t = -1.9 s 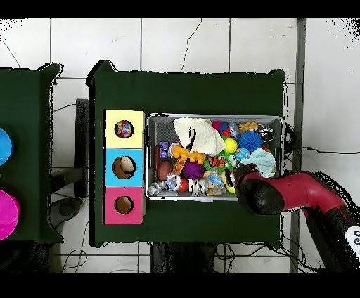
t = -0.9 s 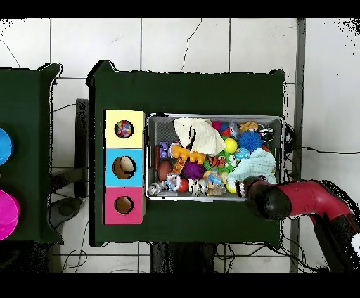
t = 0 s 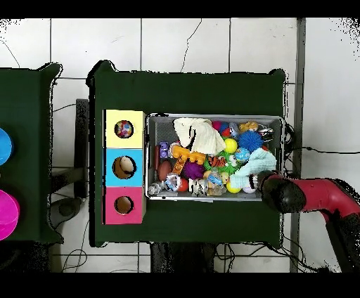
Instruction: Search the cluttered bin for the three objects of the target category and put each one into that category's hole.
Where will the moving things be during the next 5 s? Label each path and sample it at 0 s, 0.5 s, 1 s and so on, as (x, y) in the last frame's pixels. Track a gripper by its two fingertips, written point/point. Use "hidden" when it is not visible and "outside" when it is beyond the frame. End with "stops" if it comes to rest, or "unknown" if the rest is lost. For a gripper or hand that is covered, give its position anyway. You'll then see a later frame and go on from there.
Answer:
light blue cloth: (255, 169) (259, 168) (258, 167) (256, 166) (248, 161) (238, 152) (223, 143) (208, 141) (206, 149) (205, 158) (203, 158)
cream cloth: (199, 136) (199, 136) (199, 136) (199, 135) (197, 135) (194, 134) (189, 134) (183, 134) stops
globe ball: (242, 155) (242, 155) (242, 155) (242, 154) (243, 145) (244, 131) stops
yellow ball: (230, 146) (230, 146) (230, 146) (230, 145) (228, 145) (226, 143) (222, 140) (220, 139) stops
long orange building block: (188, 155) (188, 155) (188, 155) (188, 155) (186, 155) (185, 155) (181, 155) (173, 156) (169, 156) (166, 156) (166, 156)
striped toy tiger: (217, 161) (217, 161) (216, 161) (216, 160) (214, 159) (211, 159) (203, 160) (191, 165) (188, 168) (186, 171) (182, 171)
gripper: (253, 173)/(263, 171) (255, 172)/(265, 171) (257, 172)/(257, 172) (254, 171)/(255, 170) (245, 162)/(245, 162) (234, 156)/(234, 156) (219, 150)/(220, 149) (201, 150)/(201, 150) (203, 160)/(203, 160) (201, 172)/(201, 172) (198, 169)/(198, 169)

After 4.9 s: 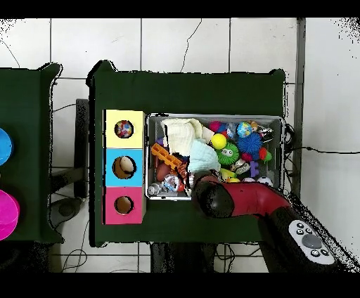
light blue cloth: (204, 159) (199, 154) (193, 151) (182, 153) (173, 155) (170, 154) (172, 145) (178, 133) (185, 126) (184, 123) (181, 122)
striped toy tiger: (183, 171) (179, 171) (175, 171) hidden hidden hidden hidden (160, 171) stops
gripper: (198, 170)/(198, 170) (194, 163)/(195, 163) (187, 159)/(187, 159) (177, 159)/(178, 159) (171, 160)/(172, 160) (170, 159)/(170, 159) (168, 148)/(169, 148) (174, 136)/(174, 136) (184, 132)/(184, 132) (182, 128)/(182, 128) (177, 128)/(177, 128)

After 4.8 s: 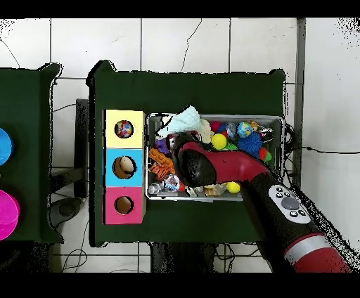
light blue cloth: (181, 122) (181, 122) (184, 123) (187, 127) (213, 127) (245, 131) (264, 146) (265, 150) (265, 152) stops
cream cloth: (186, 129) (186, 129) (187, 130) (189, 130) (192, 131) (195, 132) stops
yellow ball: (219, 141) (219, 141) (220, 141) (222, 142) hidden hidden (241, 153) stops
gripper: (178, 128)/(178, 128) (179, 127)/(179, 127) (182, 128)/(182, 128) (185, 134)/(185, 134) (217, 135)/(217, 135) (249, 137)/(249, 137) (264, 155)/(265, 155) (266, 161)/(266, 161) (257, 165)/(269, 165) (250, 168)/(261, 167) (236, 166)/(247, 165)

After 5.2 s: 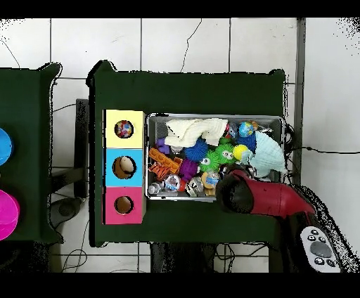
gripper: (233, 164)/(244, 163) (218, 150)/(229, 149) (208, 145)/(219, 144) (196, 143)/(206, 142) (190, 145)/(201, 143) (191, 148)/(201, 146) (194, 132)/(205, 129) (195, 119)/(206, 117) (200, 122)/(211, 120) (201, 128)/(212, 126) (201, 136)/(210, 134)

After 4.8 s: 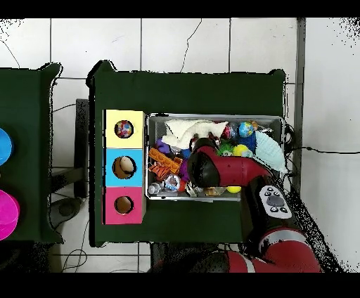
cream cloth: (194, 133) (194, 134) (195, 136) (201, 145) (213, 153) (222, 150) (223, 149) (234, 152) (264, 155) (287, 155) (290, 154)
gripper: (200, 134)/(211, 133) (207, 137)/(207, 137) (208, 141)/(208, 141) (216, 155)/(216, 155) (226, 159)/(226, 159) (232, 150)/(232, 150) (237, 154)/(237, 154) (255, 156)/(255, 156) (287, 159)/(287, 159) (309, 163)/(309, 163) (298, 162)/(298, 162)

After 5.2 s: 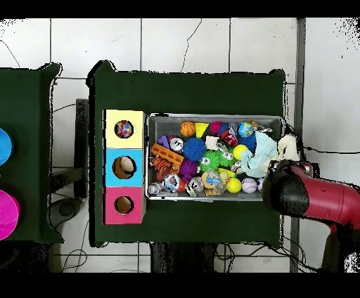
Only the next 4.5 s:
cream cloth: (287, 153) (276, 152) (269, 151) (251, 149) (224, 151) (207, 149) (209, 150) (217, 154) (233, 158) (249, 161)
gripper: (291, 160)/(291, 160) (275, 158)/(275, 158) (259, 157)/(259, 157) (236, 153)/(236, 153) (208, 151)/(208, 151) (188, 151)/(188, 151) (192, 153)/(192, 153) (222, 158)/(222, 158) (251, 157)/(251, 157) (273, 162)/(273, 162)

